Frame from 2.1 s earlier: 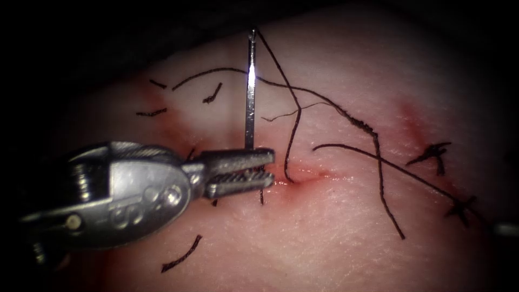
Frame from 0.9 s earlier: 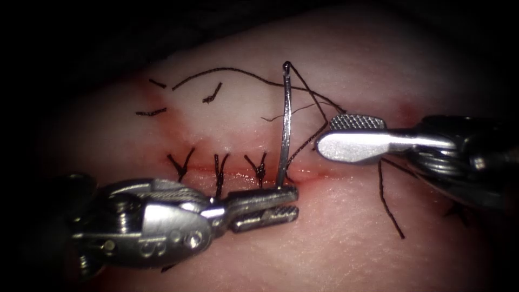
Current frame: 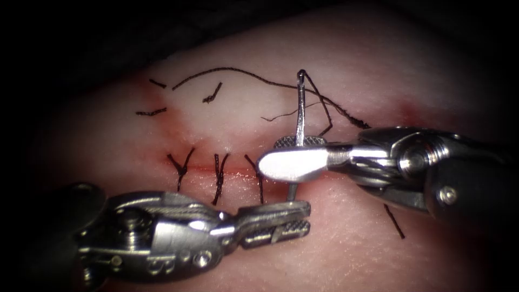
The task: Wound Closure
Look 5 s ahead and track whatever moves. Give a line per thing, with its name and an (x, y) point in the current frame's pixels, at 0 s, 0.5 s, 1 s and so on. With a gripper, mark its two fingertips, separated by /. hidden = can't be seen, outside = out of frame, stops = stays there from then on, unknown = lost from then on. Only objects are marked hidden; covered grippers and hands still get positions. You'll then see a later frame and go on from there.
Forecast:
curved suture needle: (298, 157) (302, 162) (330, 140) (355, 146) (335, 168) (314, 160) (293, 144) (291, 157) (290, 169) (294, 179) (299, 188)
black suture thread: (337, 149) (339, 149) (345, 148) (353, 146) (353, 154) (356, 163) (361, 172) (361, 180) (361, 189) (362, 196) (363, 203)
frayed thread offcut: (320, 126) (320, 126) (320, 126) (320, 126) (321, 124) (314, 128) (306, 135) (304, 137) (302, 139) stops
left gripper: (309, 208)/(309, 228) (313, 215)/(312, 234) (298, 207)/(298, 242) (278, 186)/(277, 194) (294, 175)/(290, 182) (289, 181)/(284, 187) (279, 191)/(274, 196) (279, 191)/(274, 198) (280, 192)/(274, 200) (273, 178)/(270, 192) (265, 159)/(265, 182)
right gripper: (276, 145)/(259, 165) (268, 152)/(264, 160) (299, 111)/(295, 122) (328, 102)/(324, 118) (306, 125)/(302, 141) (289, 114)/(284, 131) (273, 96)/(268, 114) (270, 113)/(264, 132) (267, 130)/(261, 150) (268, 143)/(263, 163) (271, 155)/(267, 175)

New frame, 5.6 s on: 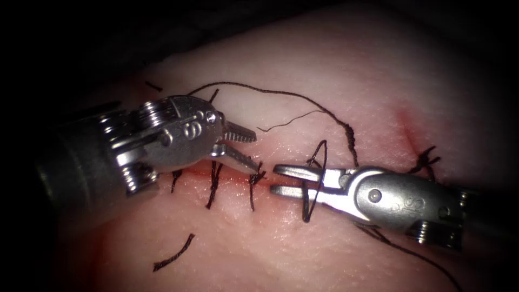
curved suture needle: (306, 199) (306, 167) (309, 157) (312, 153) (310, 146) (313, 140) (316, 146) (315, 156) (309, 165) (303, 172) (294, 177)
black suture thread: (365, 211) (372, 208) (375, 205) (377, 203) (374, 196) (375, 188) (377, 191) (378, 196) (375, 202) (370, 205) (363, 202)
frayed thread offcut: (303, 142) (310, 134) (314, 130) (318, 126) (313, 122) (311, 122) (312, 130) (311, 140) (307, 149) (306, 152) (310, 146)
left gripper: (255, 137)/(259, 170) (277, 235)/(279, 249) (287, 249)/(288, 259) (294, 242)/(295, 251) (295, 246)/(296, 255) (297, 244)/(298, 252) (298, 245)/(299, 255) (297, 249)/(298, 259) (296, 255)/(296, 264) (294, 257)/(295, 266) (291, 251)/(291, 260)
right gripper: (274, 169)/(271, 190) (279, 135)/(275, 153) (283, 126)/(279, 142) (285, 123)/(282, 137) (282, 123)/(279, 133) (285, 123)/(283, 130) (287, 130)/(285, 135) (285, 140)/(283, 145) (279, 152)/(277, 157) (274, 161)/(270, 168) (271, 163)/(259, 177)

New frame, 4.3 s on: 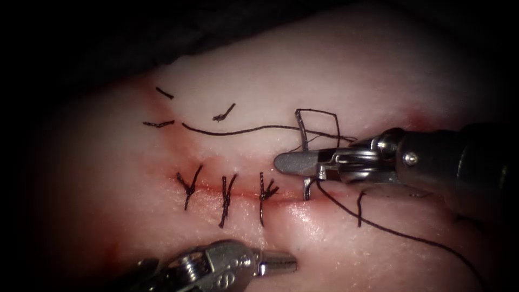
curved suture needle: (307, 170) (297, 175) (288, 179) (287, 180) (288, 180) (291, 185) (294, 191) (293, 204) (292, 210) (298, 189) (299, 188)
black suture thread: (373, 207) (366, 203) (358, 199) (355, 200) (353, 202) (354, 204) (356, 206) (357, 208) (359, 209) (365, 207) (365, 205)
frayed thread offcut: (304, 155) (309, 149) (313, 142) (314, 132) (314, 121) (314, 121) (314, 125) (313, 132) (316, 139) (332, 139) (336, 141)
left gripper: (295, 259)/(296, 268) (292, 253)/(293, 263) (289, 248)/(289, 257) (288, 248)/(288, 258) (287, 250)/(287, 259) (286, 249)/(286, 259) (285, 249)/(285, 258) (267, 240)/(268, 250) (249, 221)/(251, 249) (268, 205)/(272, 276) (290, 209)/(295, 269)
right gripper: (276, 160)/(274, 165) (272, 162)/(263, 174) (268, 165)/(253, 182) (275, 148)/(254, 170) (284, 125)/(259, 152) (283, 131)/(264, 152) (279, 144)/(269, 156) (276, 159)/(267, 169) (302, 174)/(288, 195) (369, 185)/(360, 217) (401, 201)/(395, 234)

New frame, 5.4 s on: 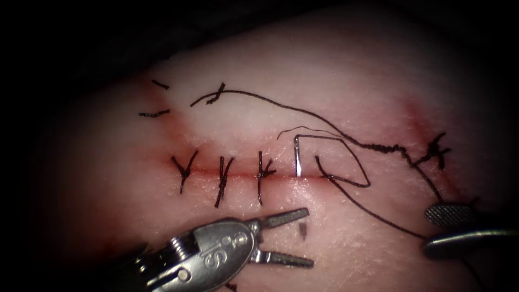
curved suture needle: (300, 187) (296, 199) (284, 224) (256, 238) (245, 222) (238, 214) (220, 243) (158, 261) (107, 218) (111, 214) (96, 223)
black suture thread: (365, 203) (361, 211) (361, 211) (349, 217) (349, 206) (348, 204) (345, 211) (292, 223) (277, 204) (282, 195) (271, 197)
left gripper: (307, 212)/(313, 264) (315, 220)/(318, 238) (306, 230)/(304, 245) (278, 252)/(272, 268) (240, 272)/(235, 290) (234, 277)/(231, 286) outside outside outside (93, 288)/(89, 291) outside
right gripper: (426, 213)/(423, 247) (429, 223)/(427, 251) (408, 189)/(405, 245) (350, 204)/(340, 275) (313, 201)/(304, 266) (284, 200)/(273, 251) (279, 254)/(275, 263) outside (299, 213)/(287, 280) (298, 190)/(286, 252) outside

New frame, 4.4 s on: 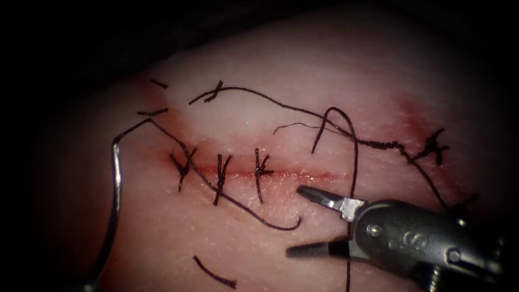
curved suture needle: (114, 213) (99, 221) (84, 229) (74, 201) (72, 185) (78, 181) (79, 177) (72, 187) (64, 208) (62, 213) (62, 213)
black suture thread: (284, 195) (273, 197) (262, 198) (234, 189) (227, 183) (224, 188) (221, 195) (210, 203) (194, 210) (191, 209) (191, 207)
left gripper: (93, 288)/(89, 291) outside outside (50, 254)/(47, 267) (50, 246)/(50, 273) (59, 241)/(61, 270) (60, 232)/(62, 262) outside outside outside (103, 64)/(110, 134)
right gripper: (298, 190)/(286, 252) outside outside (289, 221)/(287, 289) (285, 220)/(284, 242) (280, 265)/(279, 271) outside outside (326, 284)/(326, 291) (363, 275)/(361, 291) (409, 263)/(405, 291)

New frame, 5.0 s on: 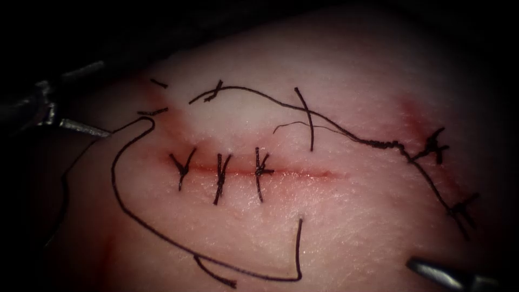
curved suture needle: (62, 213) (62, 213) (58, 212) (50, 213) (110, 235) (116, 254) (111, 278) (90, 275) (107, 252) (133, 251) (122, 255)
black suture thread: (191, 207) (191, 207) (191, 207) (186, 202) (223, 188) (245, 174) (267, 154) (255, 170) (248, 157) (287, 166) (304, 169)
left gripper: (103, 64)/(110, 134) (149, 84)/(147, 150) (164, 110)/(162, 140) (154, 89)/(154, 101) (225, 63)/(225, 77) (239, 111)/(240, 122) (245, 176)/(245, 187) (217, 155)/(217, 169) (227, 100)/(227, 114) (279, 125)/(279, 137) (279, 175)/(279, 186)
right gripper: (409, 263)/(405, 291) (405, 265)/(403, 291) (400, 267)/(399, 291) (346, 188)/(343, 206) (183, 154)/(180, 170) (168, 117)/(151, 150) (233, 43)/(196, 101) (244, 97)/(219, 160) (233, 161)/(224, 208) (217, 177)/(214, 203) (255, 120)/(237, 188)

